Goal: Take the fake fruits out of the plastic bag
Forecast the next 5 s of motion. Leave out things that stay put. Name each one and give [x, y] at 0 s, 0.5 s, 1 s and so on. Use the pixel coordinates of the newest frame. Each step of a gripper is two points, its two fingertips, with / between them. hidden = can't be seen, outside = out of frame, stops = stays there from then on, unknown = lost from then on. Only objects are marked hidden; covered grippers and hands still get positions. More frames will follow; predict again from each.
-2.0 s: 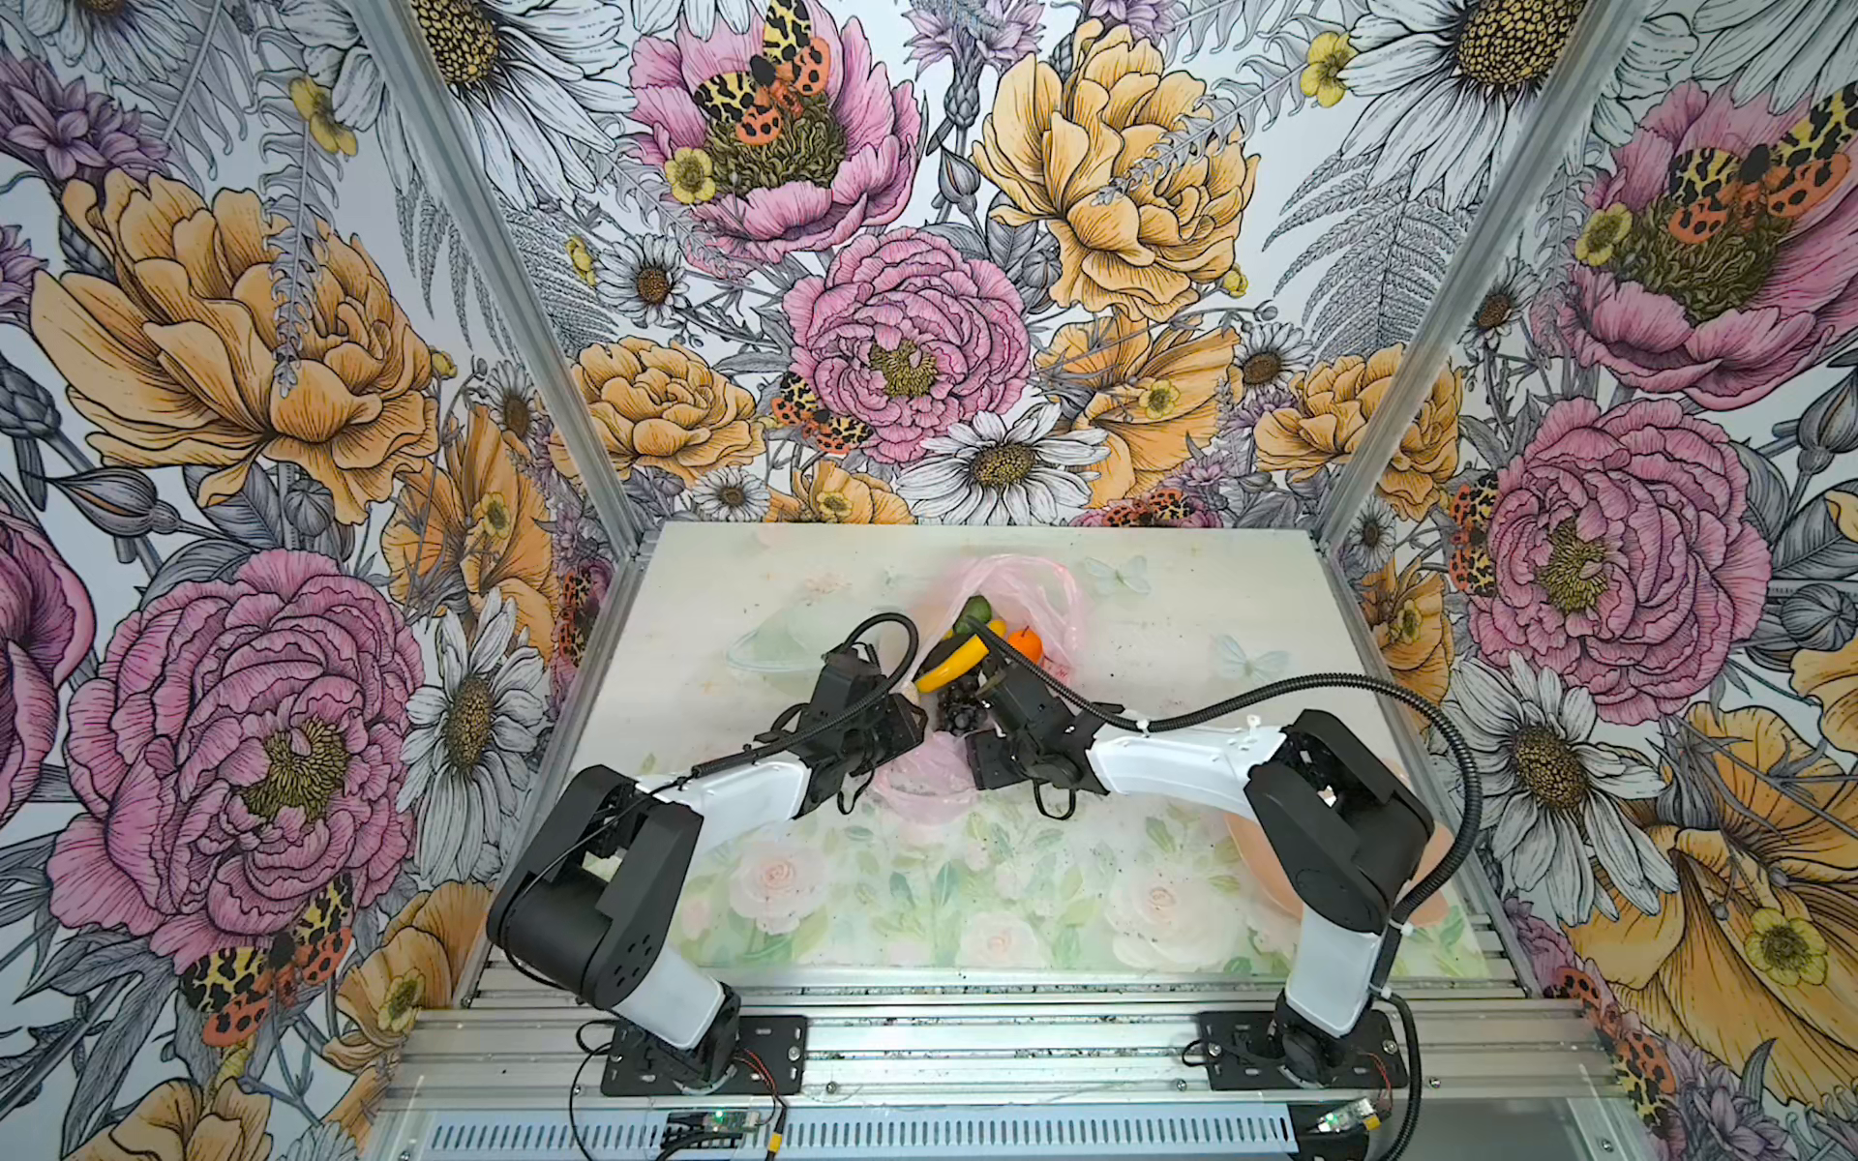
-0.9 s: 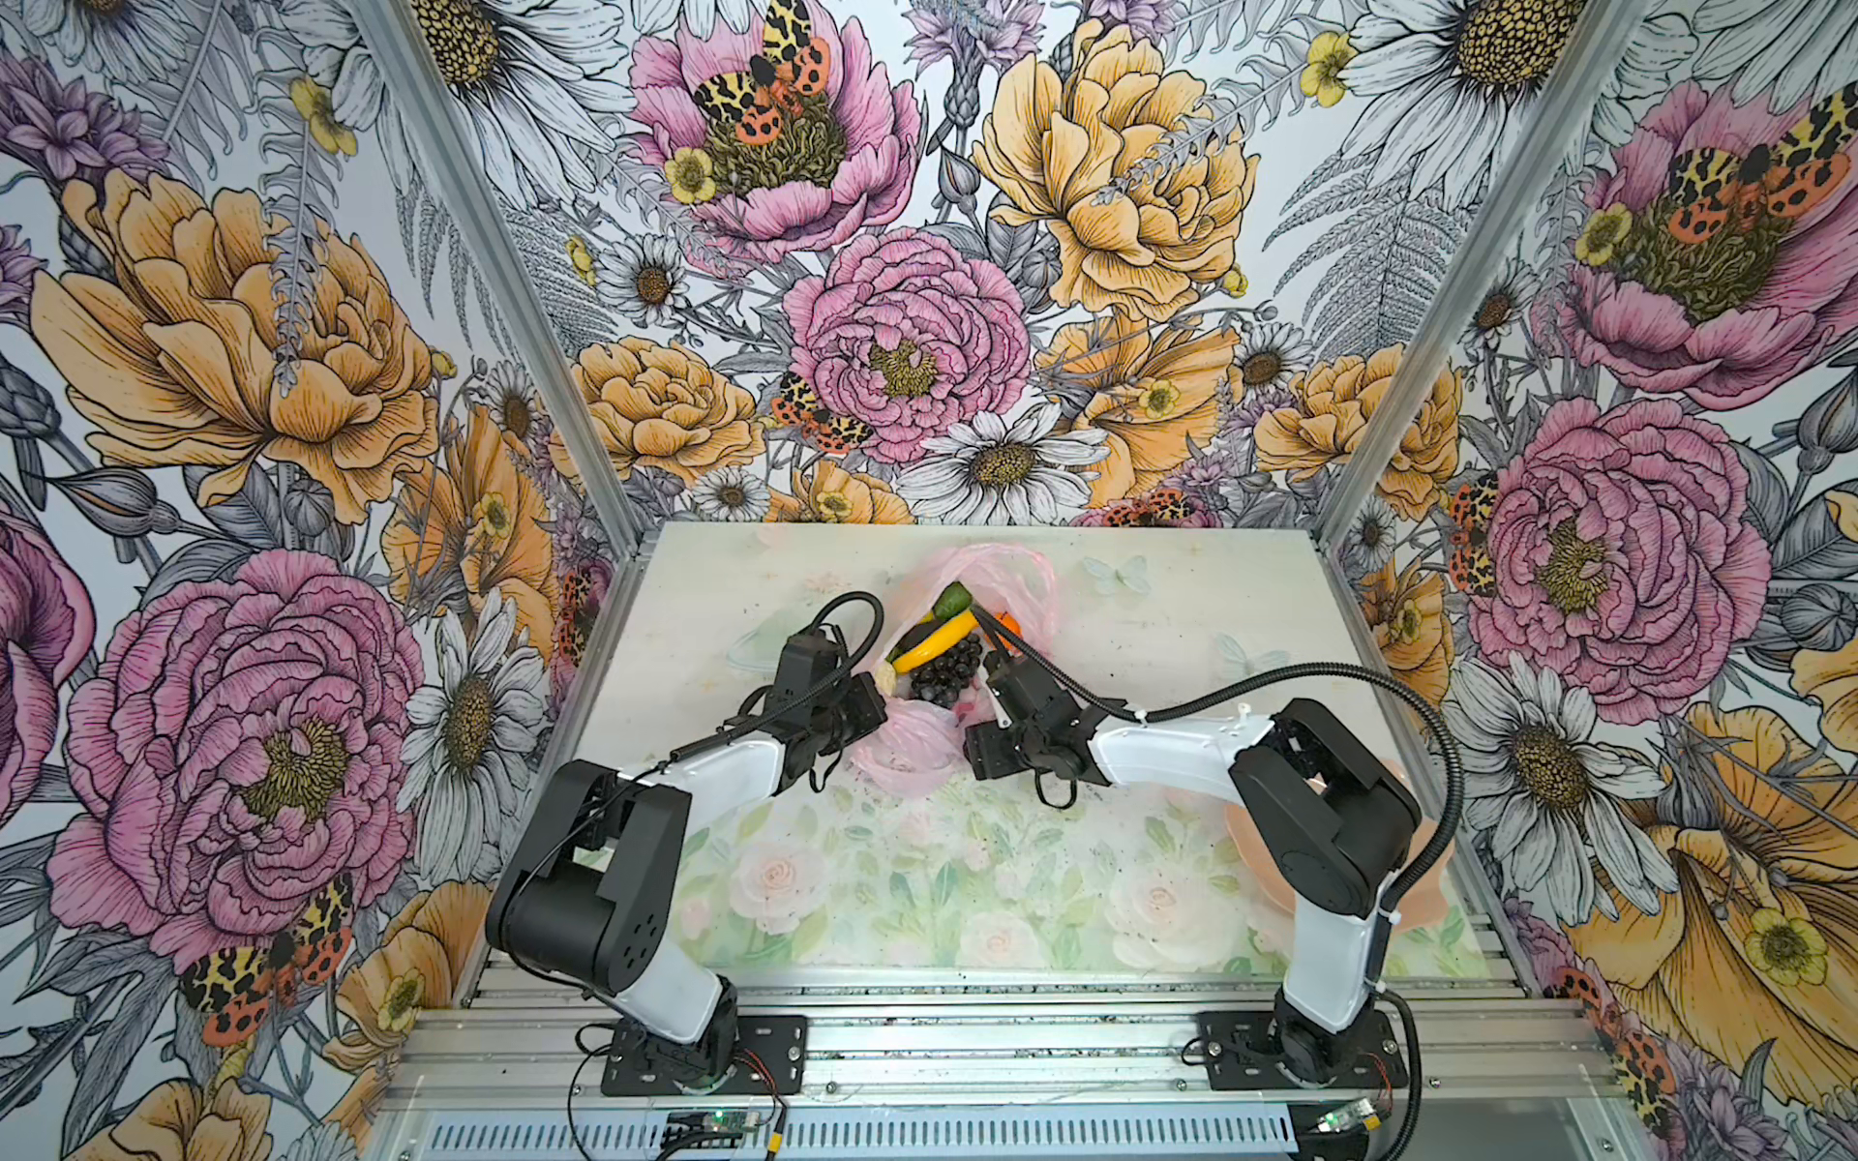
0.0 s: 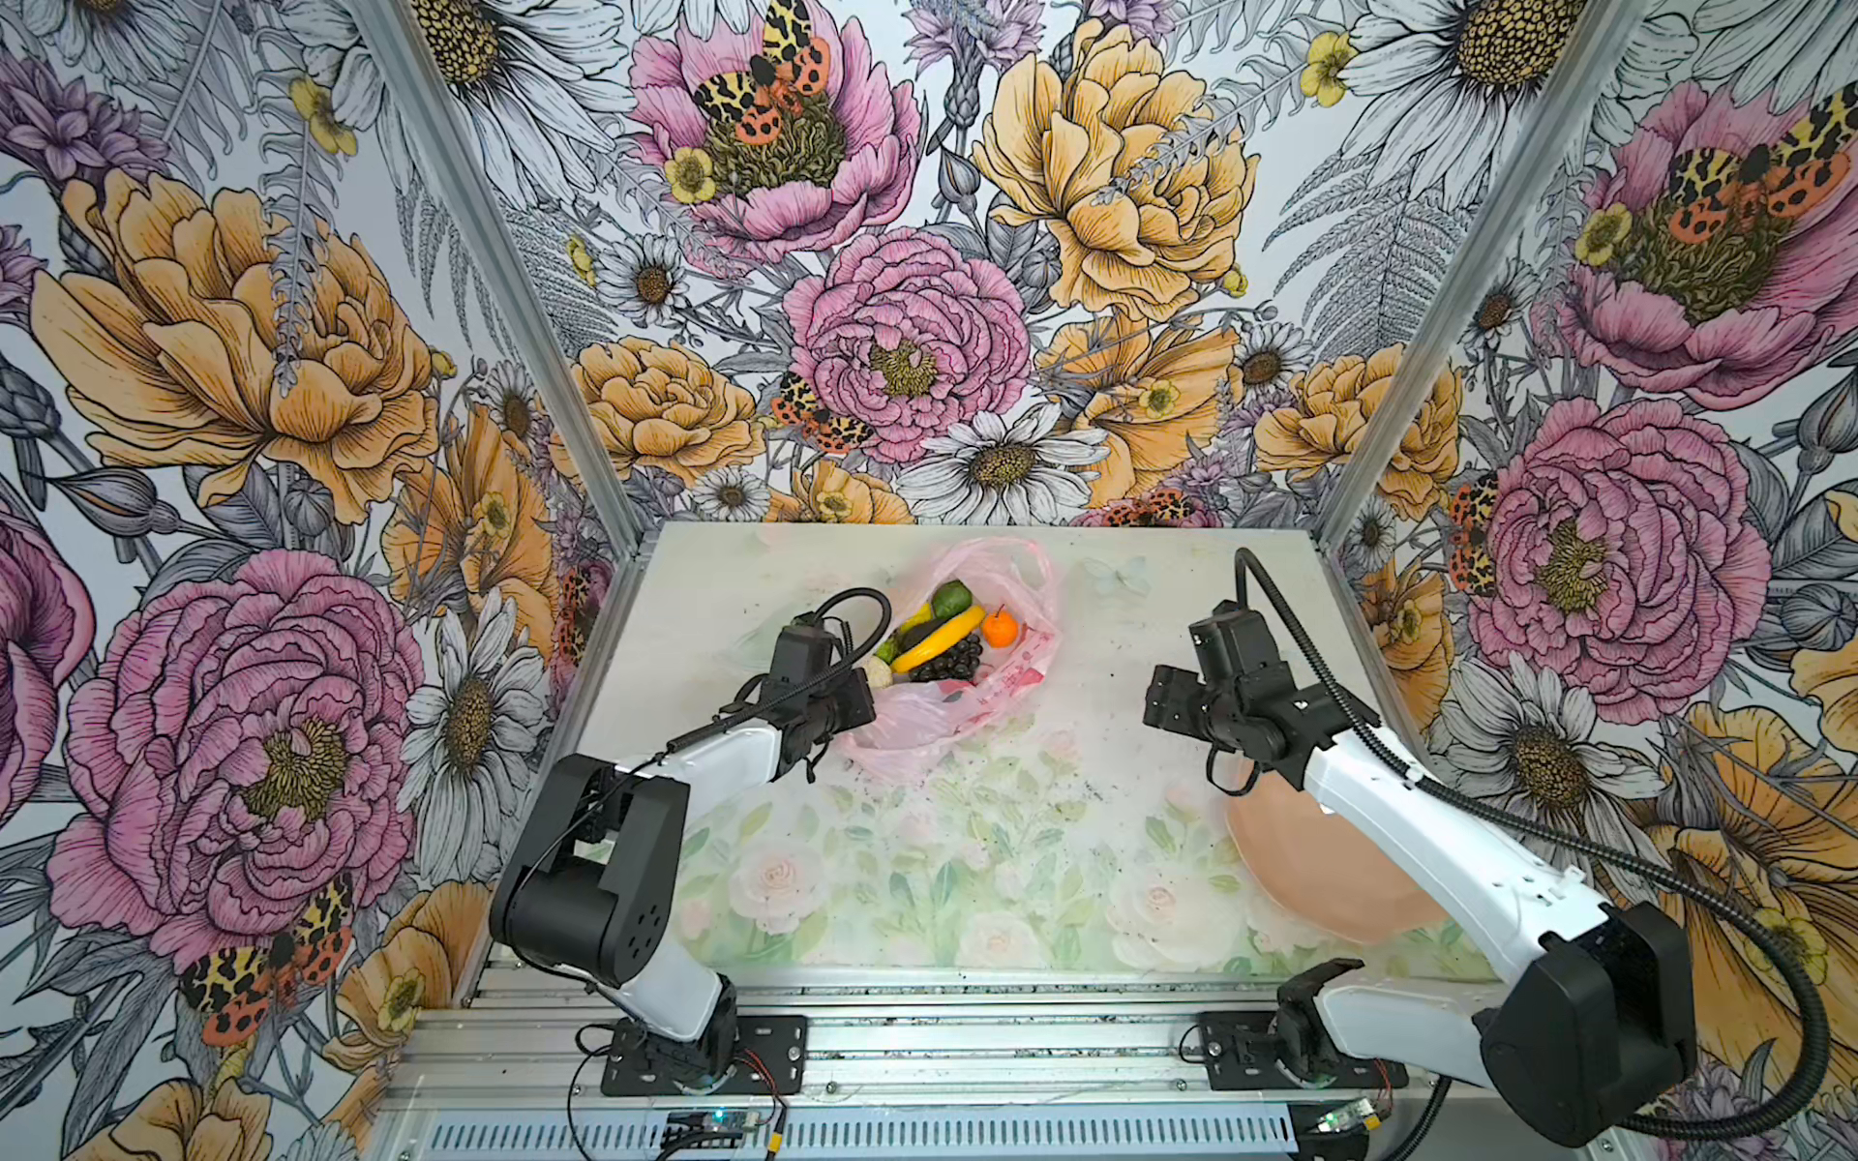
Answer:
pink plastic bag: [955, 656] [955, 656] [955, 656] [955, 656] [955, 656] [955, 656] [952, 663] [937, 678] [927, 688] [921, 694] [915, 699]
peach scalloped bowl: [1338, 845] [1338, 845] [1338, 845] [1294, 834] [1174, 813] [1095, 807] [1072, 812] stops
cream pear: [877, 670] [877, 670] [877, 670] [877, 670] [877, 670] [877, 670] [877, 679] [866, 695] [856, 706] hidden hidden
small orange fruit: [1002, 630] [1002, 630] [1002, 630] [1002, 630] [1002, 630] [1002, 630] [1000, 630] hidden [975, 639] [970, 646] [967, 659]
robot's left gripper: [864, 695]/[864, 695] [867, 691]/[867, 691] [878, 694]/[878, 694] [878, 694]/[878, 694] [877, 695]/[877, 695] [876, 696]/[877, 696] [872, 704]/[872, 704] [844, 738]/[845, 738] [827, 731]/[827, 731] [810, 732]/[811, 732] [810, 735]/[811, 735]
robot's right gripper: [1150, 693]/[1213, 709] [1199, 772]/[1263, 797] [1208, 816]/[1239, 825] [1188, 806]/[1198, 807] [1070, 810]/[1077, 808] [991, 832]/[1002, 827] [962, 829]/[1017, 804] [970, 708]/[1015, 703] [872, 684]/[907, 680] [826, 701]/[861, 698] [821, 700]/[867, 697]

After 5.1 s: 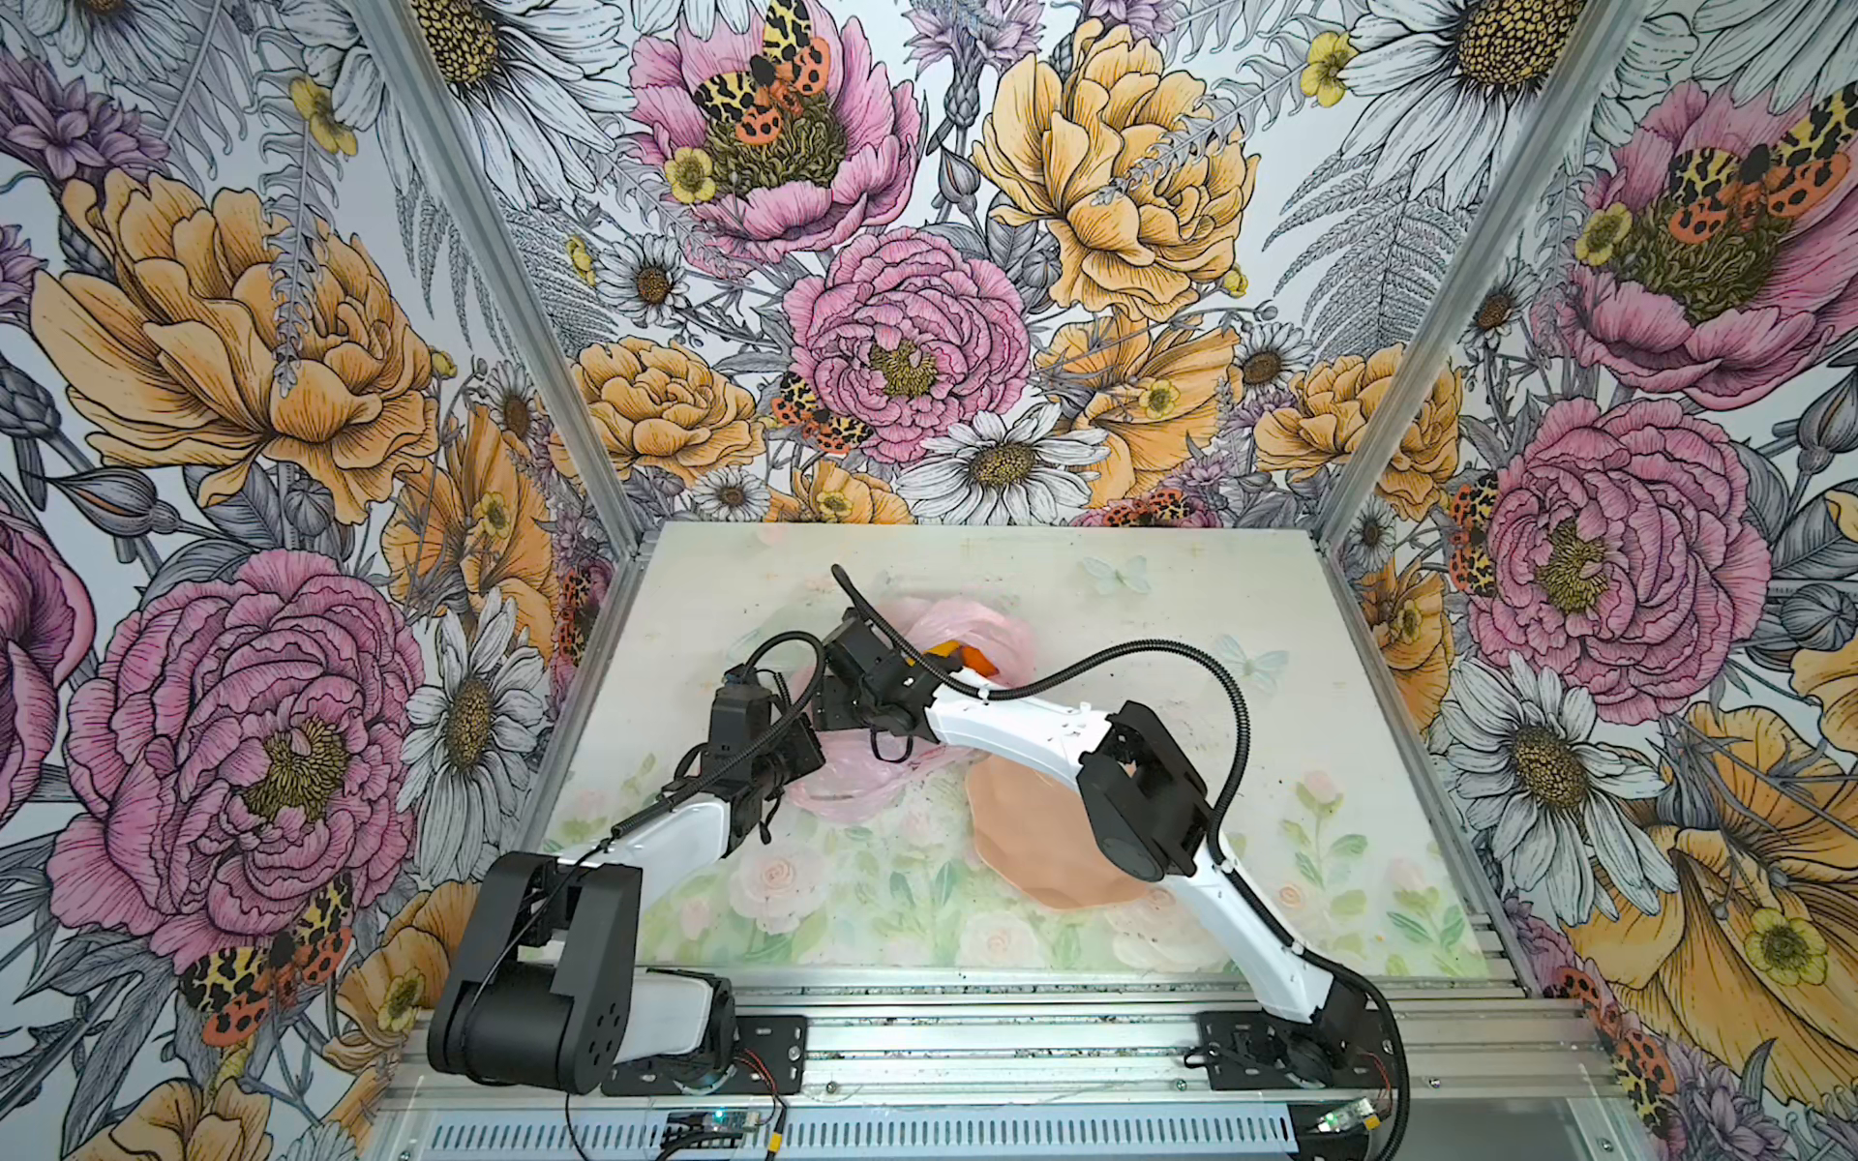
cream pear: hidden hidden [842, 694] [852, 671] [868, 663] [912, 710] [932, 736] [931, 744] [934, 753] [952, 755] [1007, 771]
robot's left gripper: [810, 735]/[811, 735] [810, 735]/[810, 735] [812, 735]/[812, 735] [840, 729]/[840, 729] [843, 728]/[844, 728] [844, 729]/[844, 729] [848, 729]/[849, 729] [834, 723]/[834, 723] [833, 725]/[834, 725] [829, 720]/[829, 720] [820, 718]/[821, 718]
robot's right gripper: [818, 699]/[870, 695] [810, 700]/[851, 696] [820, 663]/[859, 657] [828, 645]/[867, 641] [842, 642]/[879, 639] [881, 673]/[919, 669] [910, 716]/[948, 711] [900, 719]/[942, 712] [898, 729]/[939, 720] [913, 724]/[952, 716] [971, 743]/[1010, 736]

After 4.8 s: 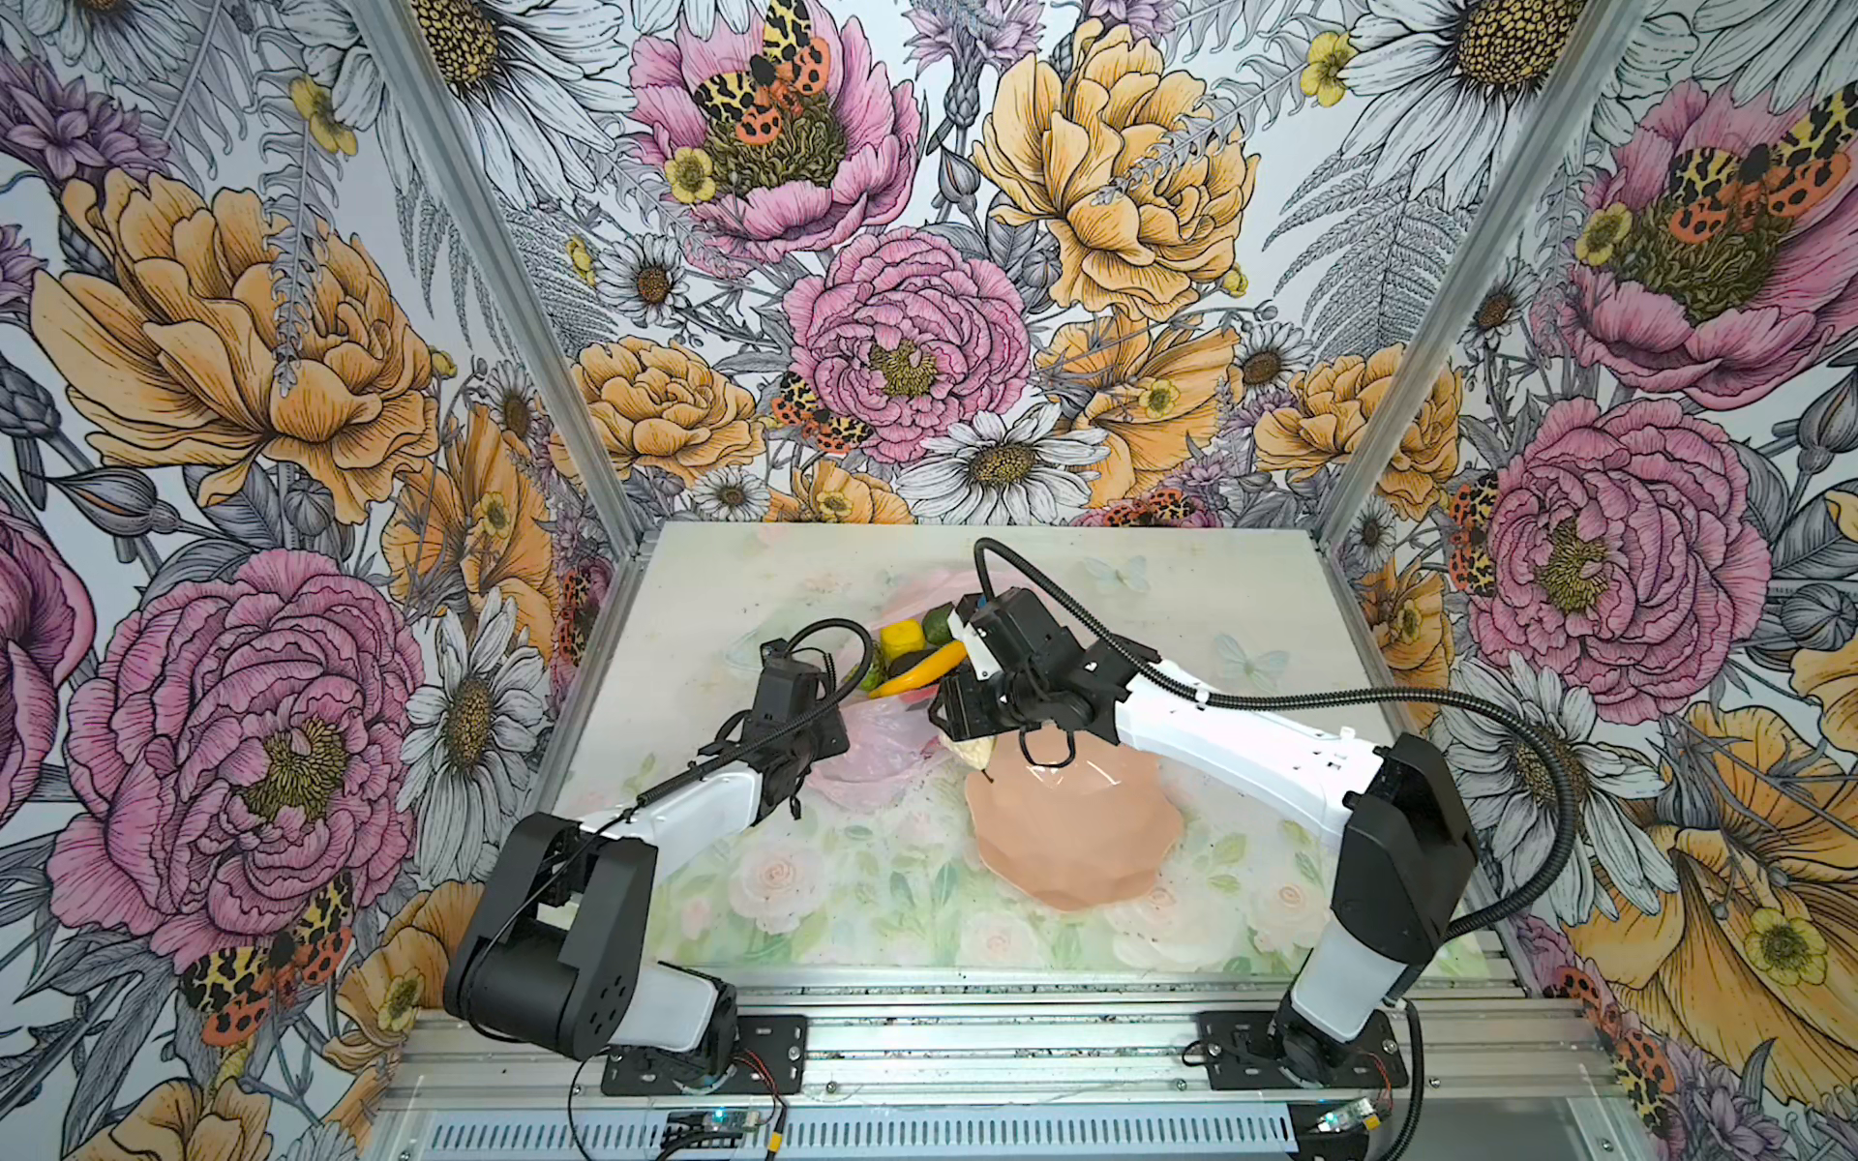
cream pear: [970, 746] [1033, 798] [1070, 842] stops
robot's left gripper: [822, 719]/[822, 718] [820, 717]/[821, 717] [820, 717]/[821, 717] [820, 717]/[821, 717] [820, 717]/[821, 717] [823, 720]/[823, 720] [779, 672]/[798, 663] [799, 718]/[846, 688] [819, 737]/[840, 725] [834, 758]/[837, 756] [844, 762]/[847, 760]
robot's right gripper: [934, 713]/[973, 705] [1020, 802]/[1060, 793] [1044, 829]/[1086, 817] [1040, 848]/[1092, 830] [1040, 848]/[1104, 825] [1004, 718]/[1070, 704] [932, 685]/[983, 676] [919, 680]/[967, 670] [930, 696]/[977, 685] [947, 683]/[994, 675] [959, 664]/[999, 662]

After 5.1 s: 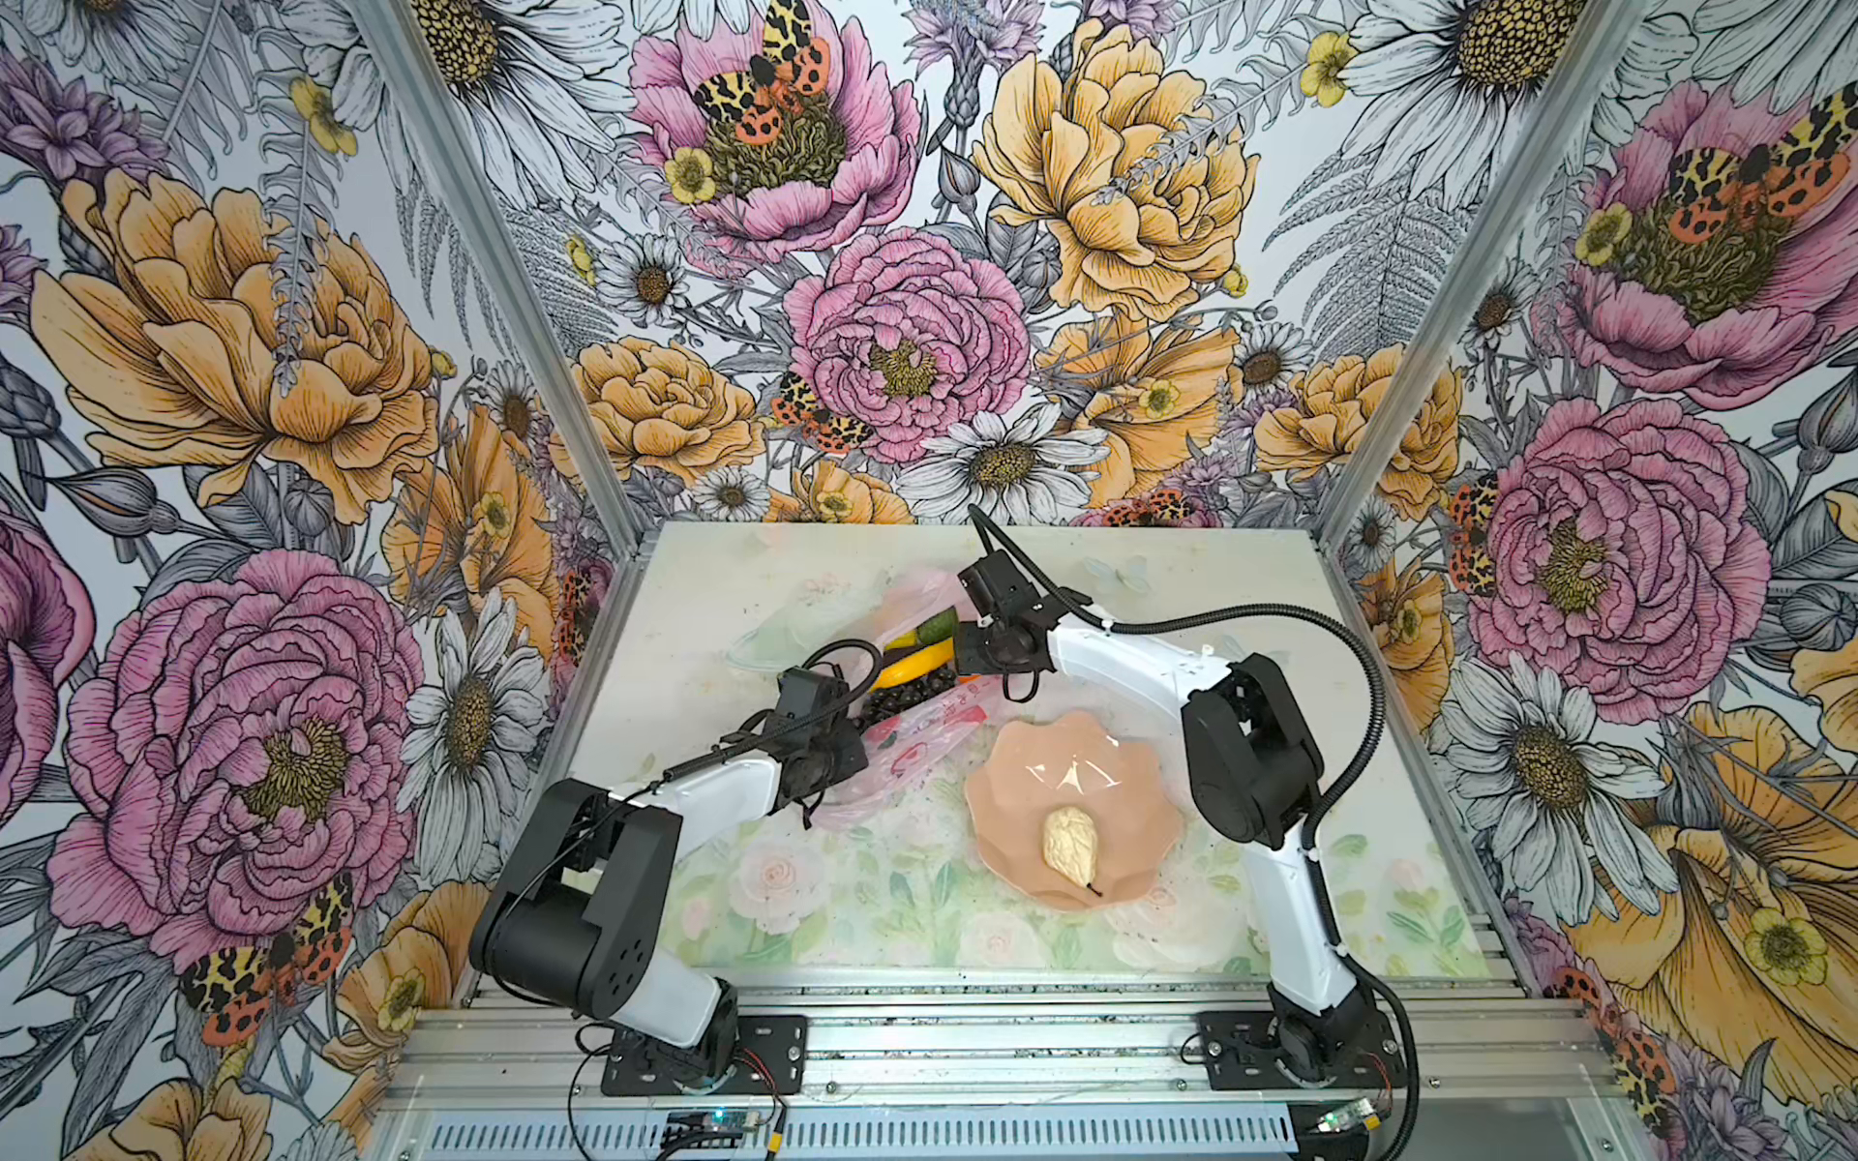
bright green lime: hidden [856, 659] hidden hidden [854, 676] [843, 684] [836, 690] [827, 697] [833, 682] [856, 676] [926, 691]
yellow banana: [917, 662] [897, 668] [894, 673] [894, 676] [894, 679] stops
robot's left gripper: [845, 756]/[848, 755] [819, 722]/[820, 721] [821, 725]/[821, 725] [822, 738]/[823, 737] [837, 759]/[837, 759] [828, 775]/[829, 775] [817, 758]/[817, 758] [811, 747]/[811, 746] [802, 737]/[803, 737] stops
robot's right gripper: [957, 655]/[995, 654] [893, 634]/[940, 626] [835, 652]/[880, 642] [822, 641]/[869, 632] [818, 640]/[866, 637] [808, 654]/[854, 650] [811, 663]/[847, 658] [810, 676]/[844, 668] [813, 658]/[847, 650] [837, 651]/[872, 643] [910, 664]/[947, 656]

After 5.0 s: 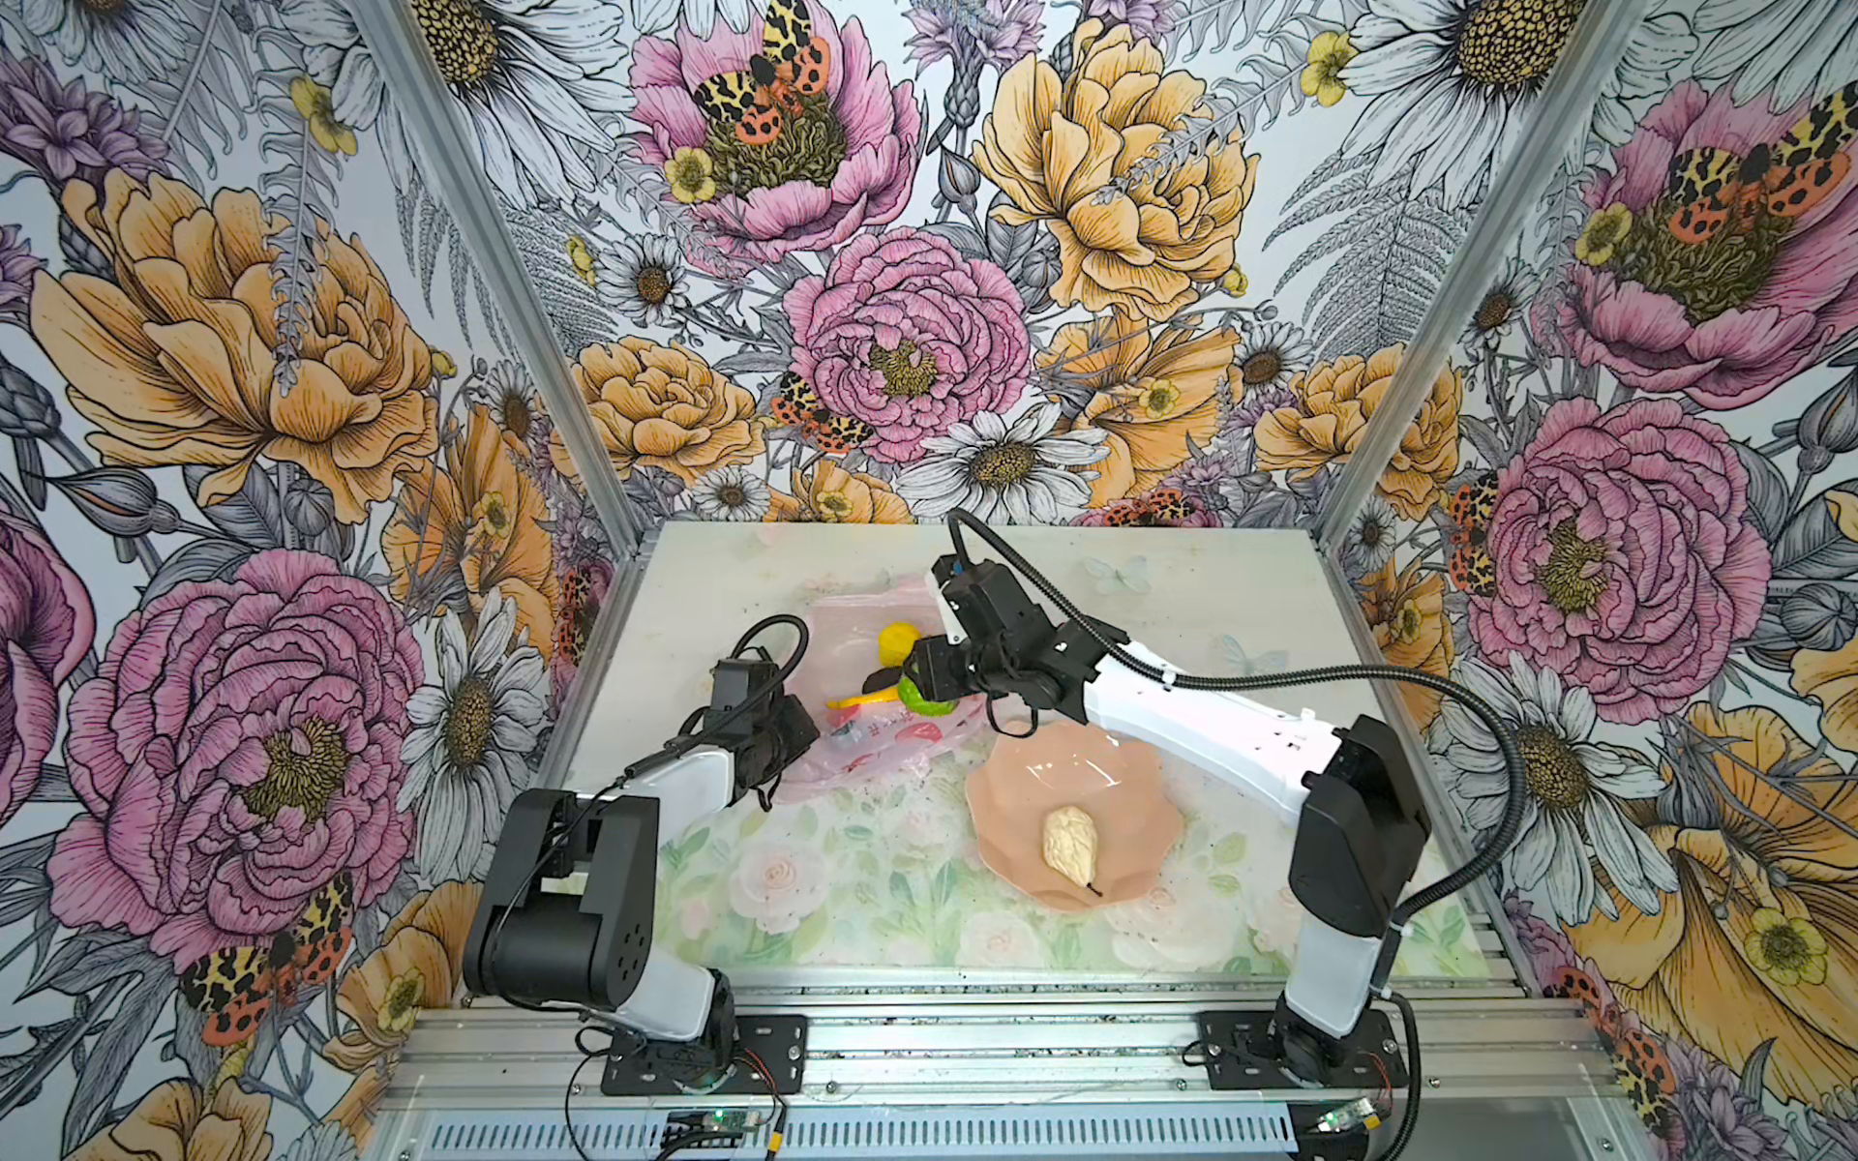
bright green lime: [926, 691] [1048, 729] [1062, 770] [1057, 787] stops
robot's left gripper: [804, 731]/[804, 731] [806, 730]/[806, 730] [809, 731]/[809, 731] [810, 732]/[810, 732] [810, 732]/[810, 732] [809, 731]/[810, 731] [809, 732]/[809, 732] [808, 732]/[808, 732] [832, 734]/[832, 734] [860, 732]/[860, 732] [860, 729]/[860, 729]
robot's right gripper: [910, 664]/[947, 656] [1032, 701]/[1069, 701] [1045, 742]/[1083, 744] [1040, 759]/[1078, 761] [1045, 768]/[1082, 769] [1044, 771]/[1083, 772] [1040, 773]/[1090, 773] [1035, 775]/[1099, 774] [1018, 712]/[1081, 710] [932, 666]/[975, 663] [921, 650]/[959, 652]

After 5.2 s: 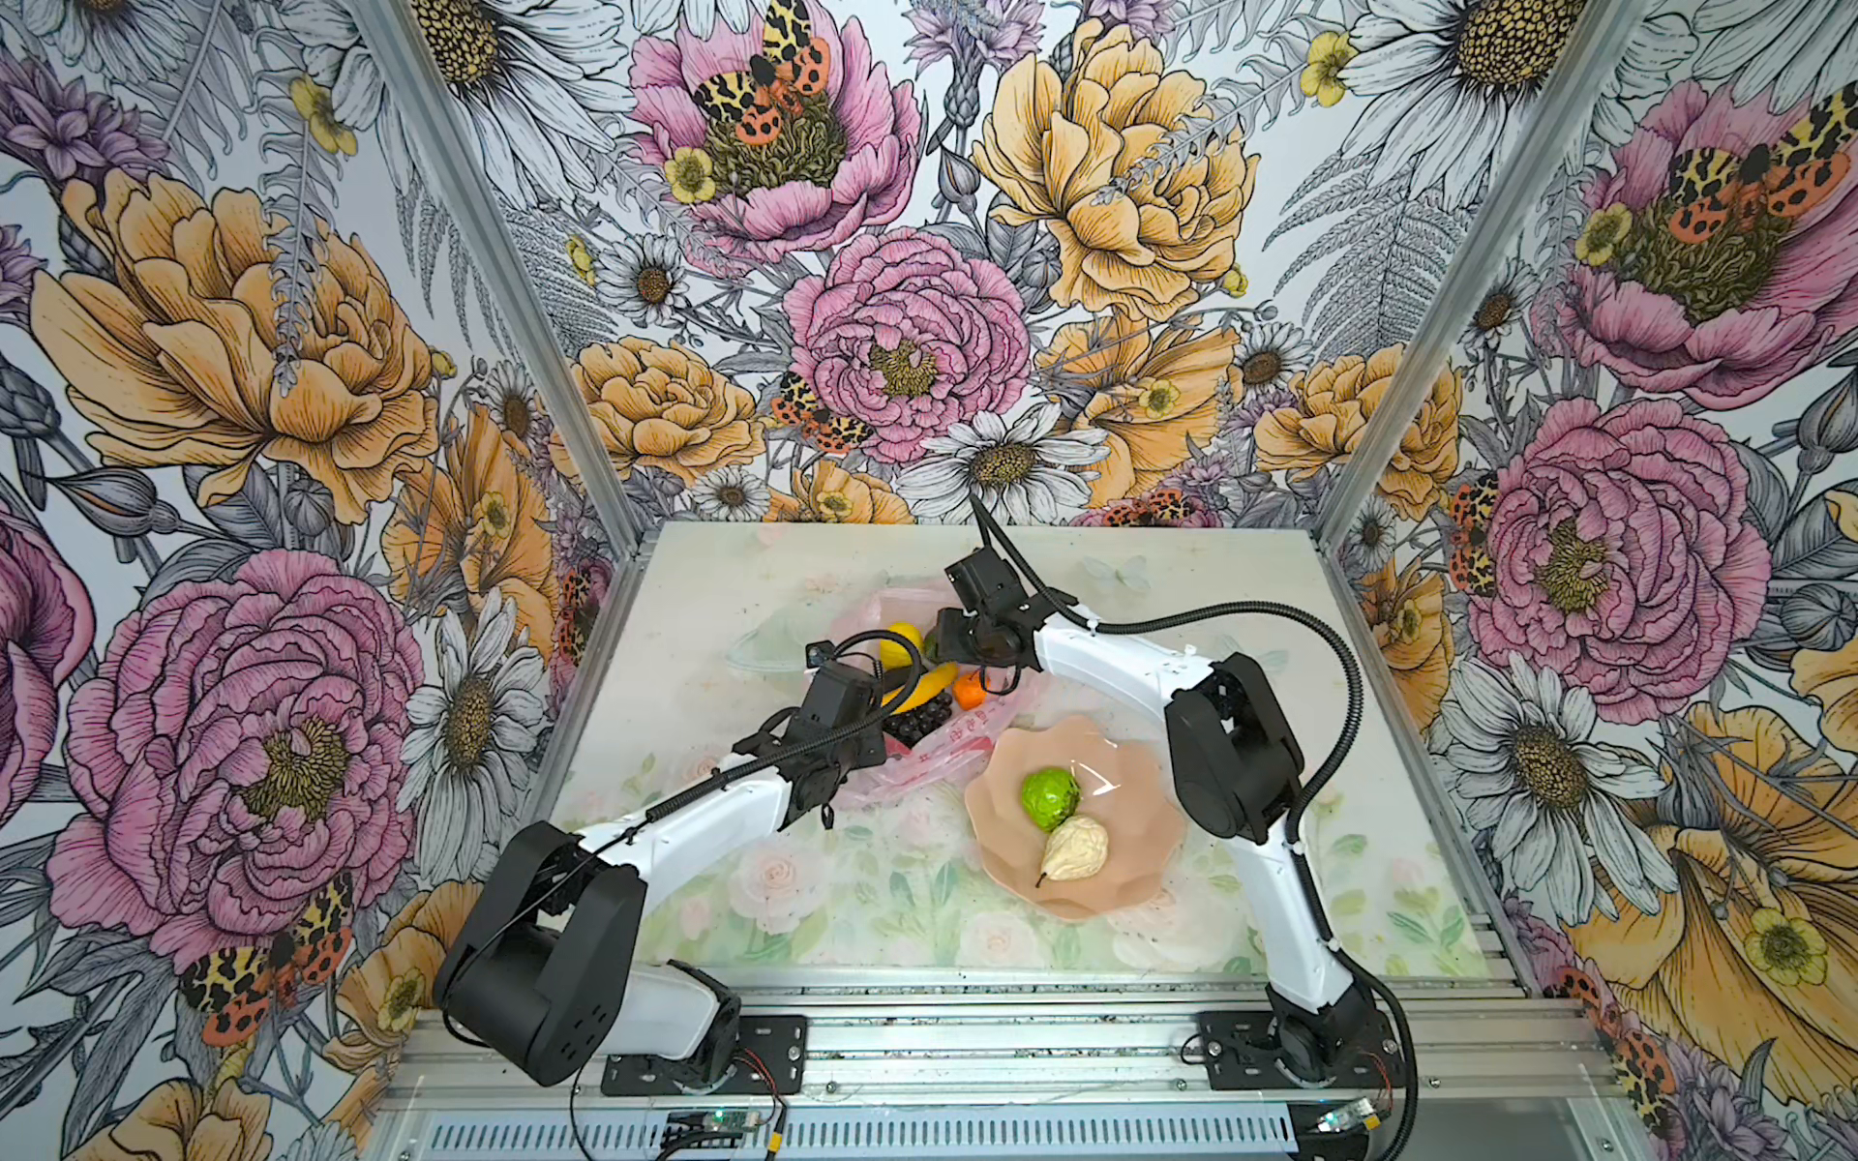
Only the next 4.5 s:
dark green avocado: [938, 647] [937, 643] [934, 640] [923, 620] [910, 597] [917, 611] [955, 639] [1036, 700] [1077, 743] [1106, 781]
robot's right gripper: [935, 640]/[972, 644] [926, 626]/[968, 633] [923, 627]/[958, 633] [915, 614]/[947, 619] [888, 592]/[920, 596] [898, 606]/[931, 608] [941, 629]/[977, 628] [1022, 691]/[1060, 688] [1083, 751]/[1122, 748] [1090, 777]/[1129, 772]

